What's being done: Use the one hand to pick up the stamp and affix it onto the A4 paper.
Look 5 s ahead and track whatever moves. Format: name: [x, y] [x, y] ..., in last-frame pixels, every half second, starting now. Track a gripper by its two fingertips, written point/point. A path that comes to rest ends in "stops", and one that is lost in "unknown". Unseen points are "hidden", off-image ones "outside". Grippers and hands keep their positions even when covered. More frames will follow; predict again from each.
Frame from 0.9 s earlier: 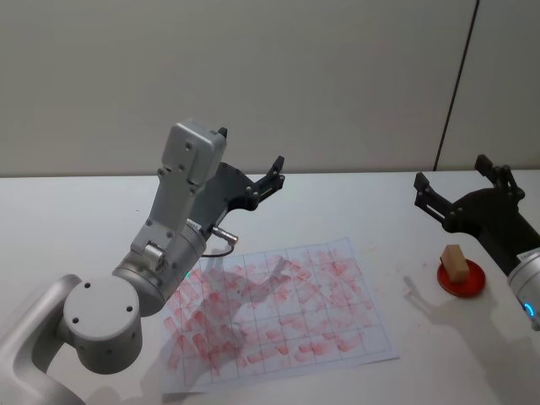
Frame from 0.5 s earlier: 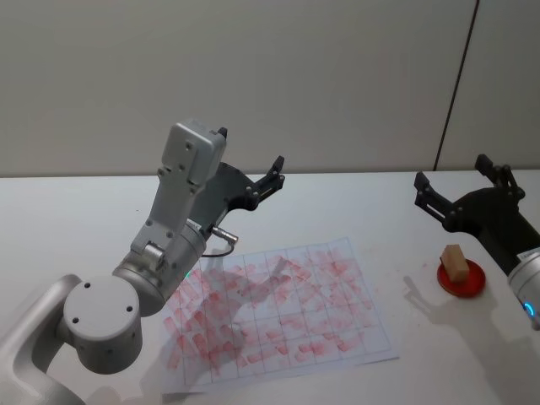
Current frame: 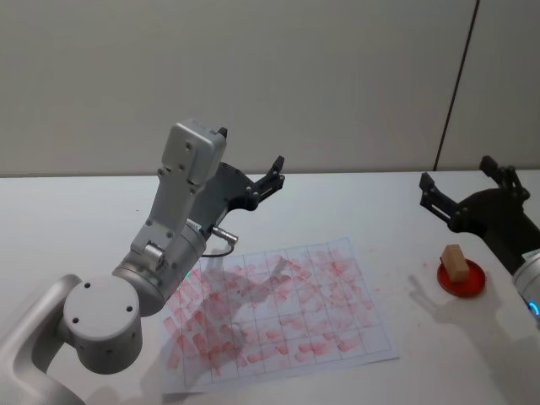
wooden block stamp: [455, 263] [455, 263] [455, 263] [455, 263] [457, 263] [461, 263] [461, 260] [447, 246] [413, 240] [370, 249] [355, 262]
robot's right gripper: [423, 182]/[480, 165] [451, 203]/[506, 192] [453, 232]/[507, 225] [440, 249]/[494, 242] [434, 258]/[477, 253] [453, 263]/[471, 261] [462, 260]/[474, 259] [457, 239]/[470, 238] [415, 239]/[427, 237] [359, 251]/[370, 247] [350, 269]/[361, 264]

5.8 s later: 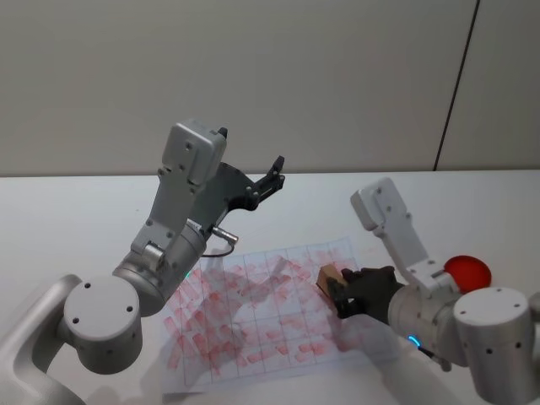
wooden block stamp: [332, 283] [329, 281] [326, 278] [319, 278] [317, 279] [331, 254] [378, 249] [425, 243] [463, 241] [464, 252] [465, 263]
robot's right gripper: [331, 285]/[341, 279] [328, 282]/[338, 275] [322, 283]/[332, 276] [317, 286]/[326, 279] [314, 290]/[323, 283] [326, 262]/[336, 256] [371, 221]/[383, 216] [423, 227]/[435, 223] [465, 248]/[478, 245] [472, 258]/[484, 255] [453, 257]/[487, 249]

